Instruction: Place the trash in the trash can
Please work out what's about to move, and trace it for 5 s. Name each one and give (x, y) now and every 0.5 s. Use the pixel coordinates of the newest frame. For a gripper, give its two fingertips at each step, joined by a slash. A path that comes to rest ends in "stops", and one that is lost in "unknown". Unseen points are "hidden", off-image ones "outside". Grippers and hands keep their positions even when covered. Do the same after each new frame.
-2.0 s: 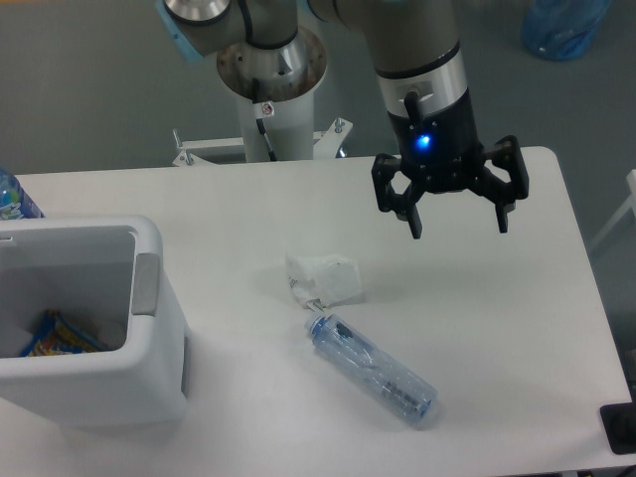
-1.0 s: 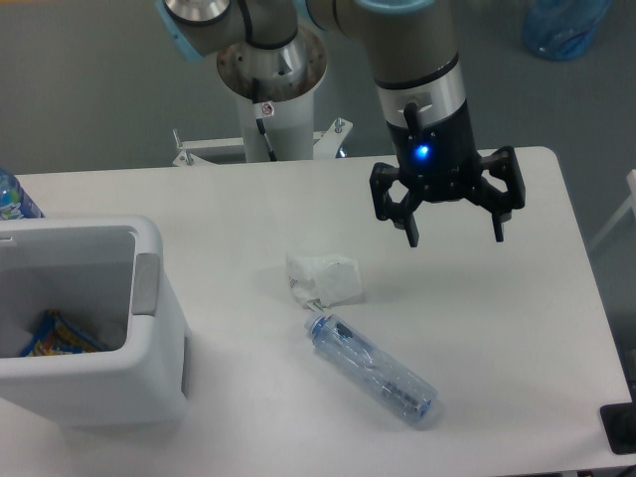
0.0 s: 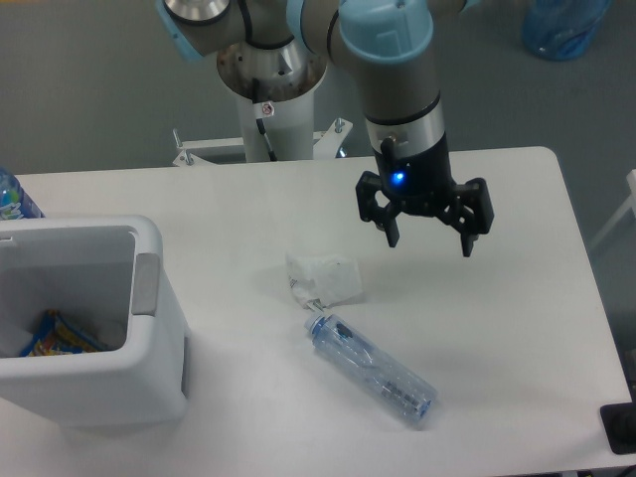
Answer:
crumpled white wrapper: (324, 280) (324, 280) (324, 280) (324, 280) (324, 280) (324, 280) (324, 280) (322, 283) (315, 291) (312, 291) (307, 285)
gripper: (464, 251)/(396, 242) (419, 263)/(370, 235) (399, 278)/(364, 242) (378, 283)/(349, 243) (359, 288)/(333, 248) (363, 301)/(335, 261) (362, 301)/(336, 264) (361, 300)/(338, 270) (356, 294)/(346, 280) (353, 289)/(350, 286) (351, 282)/(349, 279)

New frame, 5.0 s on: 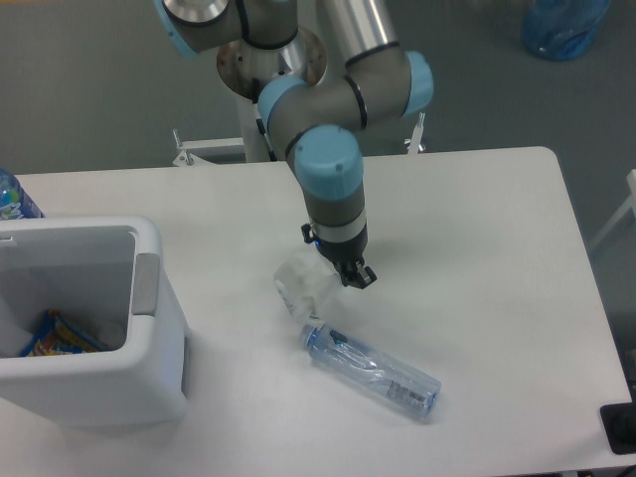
crumpled white wrapper: (307, 285) (295, 296) (250, 269) (205, 241) (93, 264) (47, 280) (95, 331) stops
gripper: (351, 282)/(349, 279) (341, 285)/(338, 282) (323, 270)/(319, 268) (256, 233)/(251, 232) (155, 254)/(150, 252) (105, 268)/(96, 263) (132, 275)/(65, 238) (210, 296)/(126, 275) (358, 304)/(287, 313) (424, 324)/(366, 345) (459, 339)/(409, 366)

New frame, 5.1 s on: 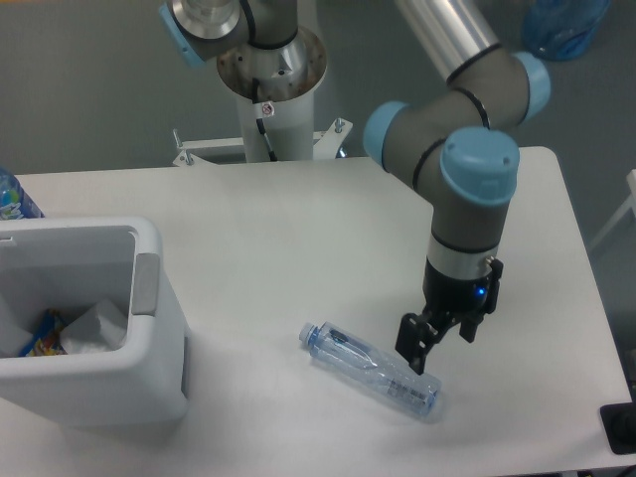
clear plastic bottle: (372, 371) (372, 371) (372, 371) (372, 371) (372, 371) (372, 371) (371, 367) (371, 363) (372, 358) (386, 349) (440, 332)
gripper: (466, 342)/(418, 371) (465, 341)/(425, 376) (452, 371)/(414, 409) (441, 375)/(404, 413) (441, 373)/(405, 412) (439, 376)/(406, 416) (430, 383)/(404, 414) (426, 385)/(403, 412) (423, 386)/(402, 410) (430, 378)/(407, 403) (512, 357)/(487, 384)

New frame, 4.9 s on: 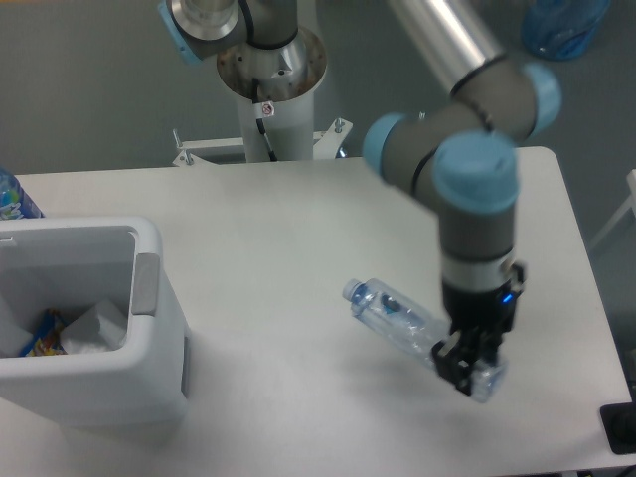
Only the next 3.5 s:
clear plastic bottle: (425, 338) (462, 313) (412, 304) (304, 312) (182, 310) (96, 313) (95, 314) (104, 316)
gripper: (492, 362)/(467, 389) (555, 334)/(521, 353) (507, 320)/(459, 333) (373, 337)/(316, 344) (221, 350)/(157, 349) (122, 347)/(53, 341) (95, 356)/(26, 350) (111, 361)/(15, 352)

